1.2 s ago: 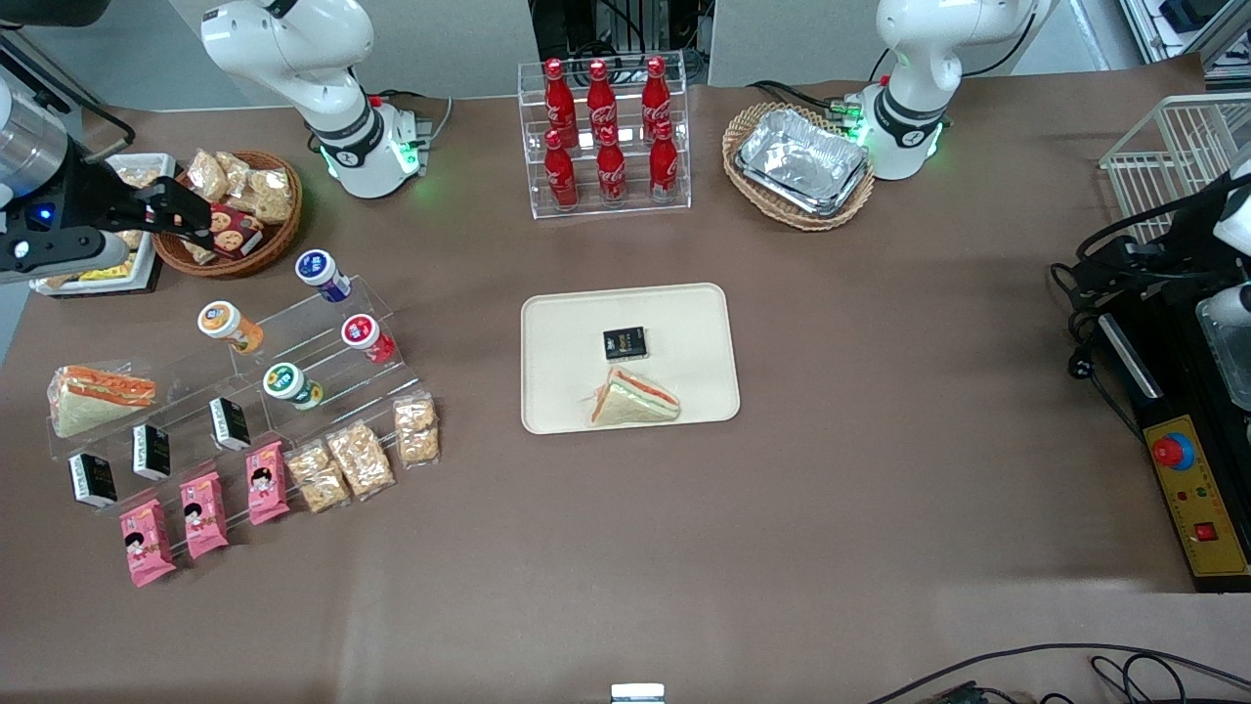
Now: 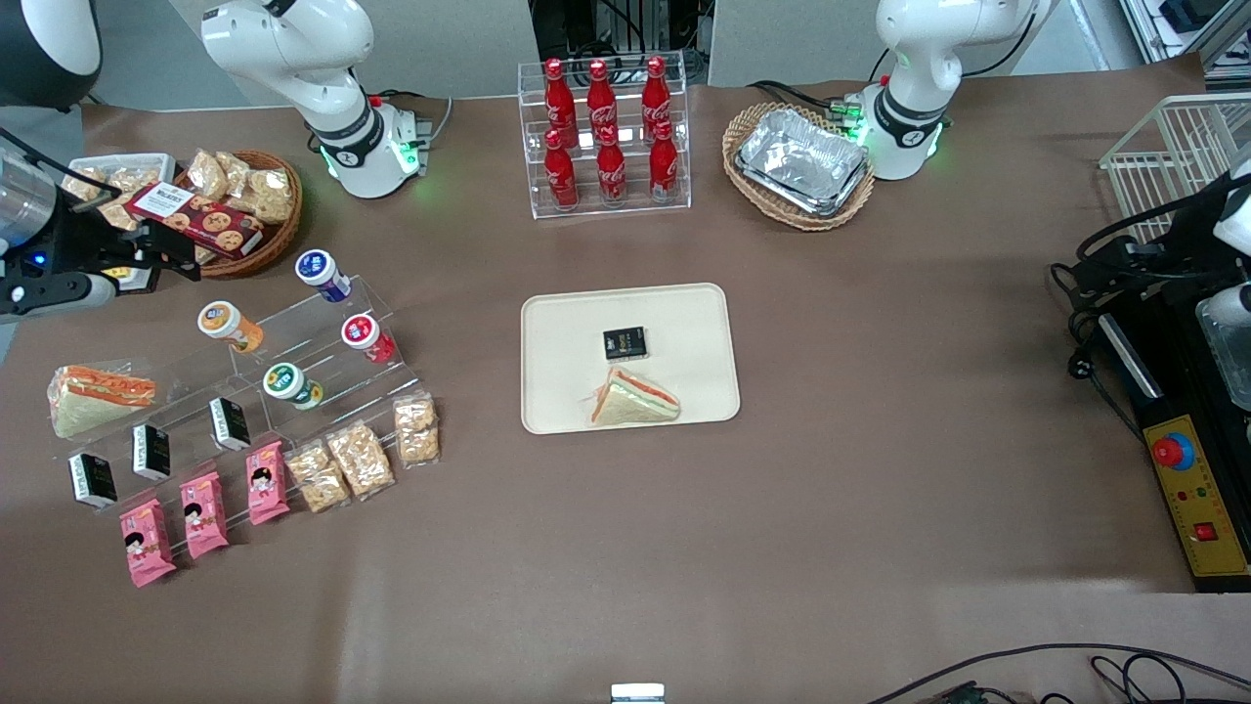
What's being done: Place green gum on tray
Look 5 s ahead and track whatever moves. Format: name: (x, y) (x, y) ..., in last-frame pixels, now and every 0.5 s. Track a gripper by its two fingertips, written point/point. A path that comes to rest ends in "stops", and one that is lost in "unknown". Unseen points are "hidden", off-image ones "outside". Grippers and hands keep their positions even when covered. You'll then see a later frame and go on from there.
green-lidded gum bottle: (291, 385) (291, 385) (291, 385) (291, 385) (291, 385) (291, 385) (291, 385) (291, 385) (261, 360) (298, 311) (435, 305)
gripper: (124, 288)/(198, 274) (182, 316)/(246, 301) (238, 359)/(294, 347) (239, 381)/(292, 371) (246, 385)/(299, 375) (257, 386)/(309, 375) (271, 388)/(312, 379) (278, 389)/(310, 382) (240, 365)/(275, 355) (267, 306)/(308, 292) (417, 309)/(456, 301)

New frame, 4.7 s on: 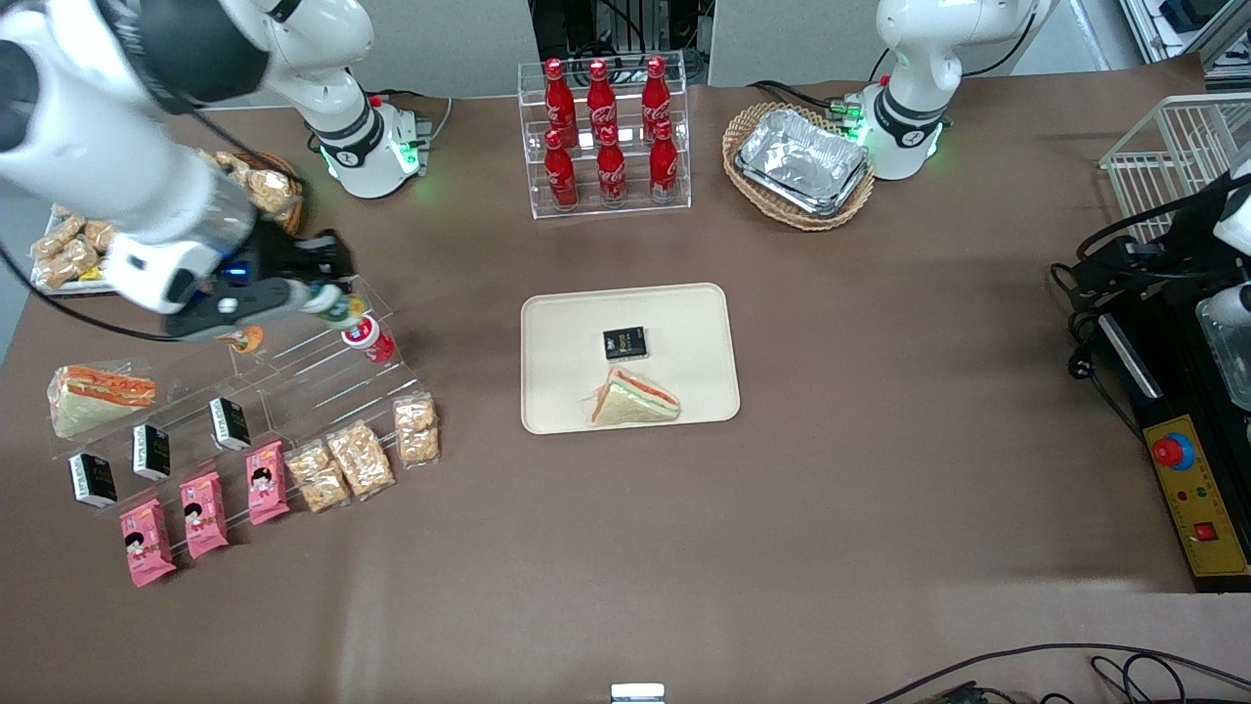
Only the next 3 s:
green-lidded gum bottle: (334, 305) (488, 305) (552, 305) hidden hidden (559, 317) (559, 317)
gripper: (306, 300)/(347, 287) (475, 307)/(511, 302) (542, 297)/(574, 293) (549, 313)/(579, 310) (545, 316)/(579, 314) (520, 323)/(570, 320) (399, 310)/(463, 308)

